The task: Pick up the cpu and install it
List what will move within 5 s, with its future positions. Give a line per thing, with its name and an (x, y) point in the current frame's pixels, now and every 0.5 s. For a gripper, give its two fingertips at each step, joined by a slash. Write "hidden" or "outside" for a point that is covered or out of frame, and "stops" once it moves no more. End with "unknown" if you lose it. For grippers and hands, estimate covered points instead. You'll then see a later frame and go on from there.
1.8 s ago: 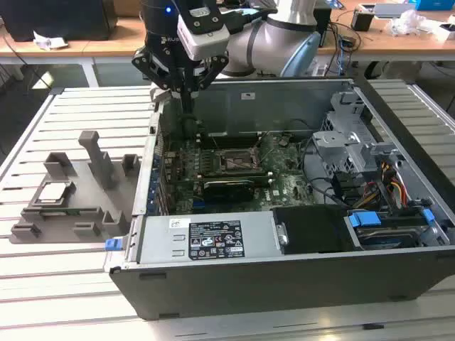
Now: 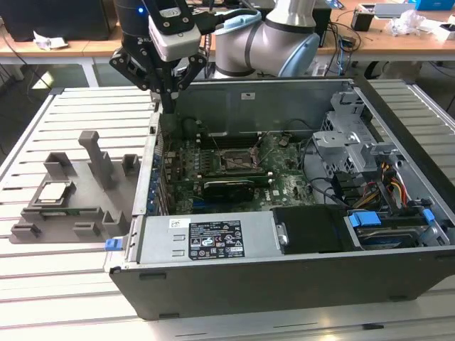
gripper: (171, 117)/(170, 117) (167, 118)/(167, 118) (165, 118)/(164, 118) (160, 118)/(160, 118) (154, 118)/(154, 118) (147, 118)/(147, 118) (140, 118)/(140, 118) (135, 118)/(134, 118) (130, 119)/(130, 119) (125, 119)/(124, 119) (121, 119)/(121, 119)

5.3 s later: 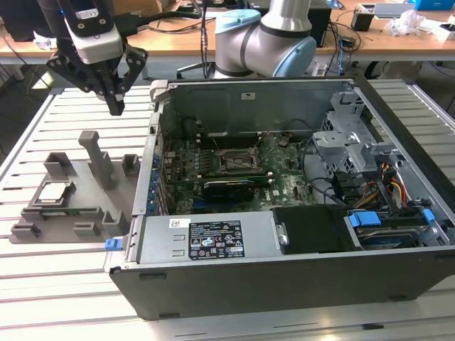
gripper: (119, 119)/(118, 119) (112, 119)/(112, 119) (107, 119)/(106, 119) (102, 119)/(101, 119) (97, 119)/(96, 119) (92, 120)/(91, 120) (87, 120)/(87, 120) (82, 120)/(81, 120) (77, 120)/(76, 120) (73, 120)/(73, 120) (70, 120)/(69, 120)

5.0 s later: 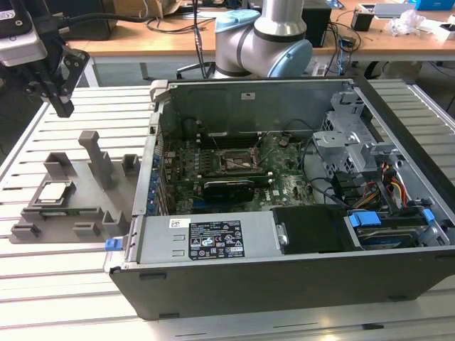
gripper: (70, 120)/(69, 120) (66, 120)/(66, 120) (62, 121)/(62, 121) (58, 121)/(58, 121) (54, 121)/(54, 121) (50, 121)/(50, 121) (47, 121)/(46, 121) (41, 121)/(41, 121) (36, 122)/(35, 122) (31, 122)/(31, 122) (28, 122)/(27, 122)

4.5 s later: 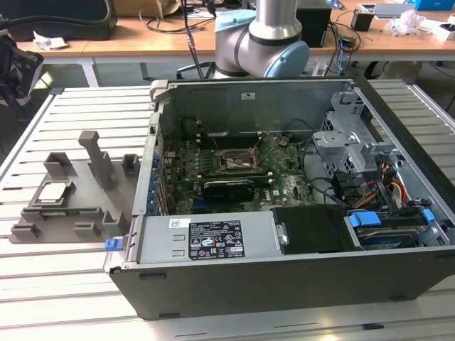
gripper: (31, 122)/(31, 122) (28, 122)/(27, 122) (24, 122)/(24, 122) (20, 122)/(20, 122) (17, 123)/(16, 123) (15, 123)/(14, 123) (13, 123)/(13, 123) (11, 123)/(10, 123) (9, 125)/(8, 125) (7, 127)/(7, 127) (5, 128)/(5, 128)

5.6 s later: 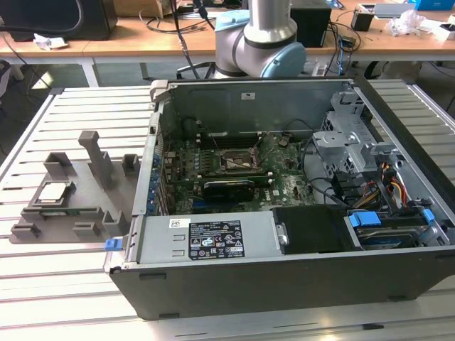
gripper: (5, 126)/(4, 126) outside outside outside outside (4, 125)/outside (10, 125)/outside (13, 124)/outside (12, 127)/outside stops

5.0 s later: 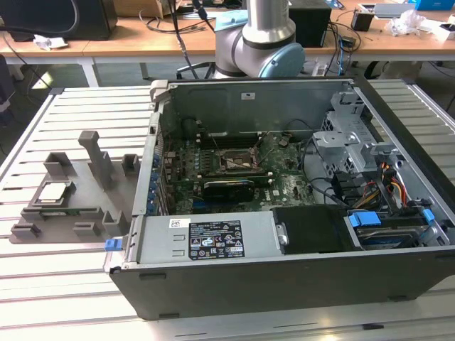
gripper: (13, 128)/outside (15, 131)/outside (16, 132)/outside (17, 134)/outside (18, 135)/outside (18, 136)/outside (19, 137)/outside (19, 138)/outside (21, 139)/outside stops

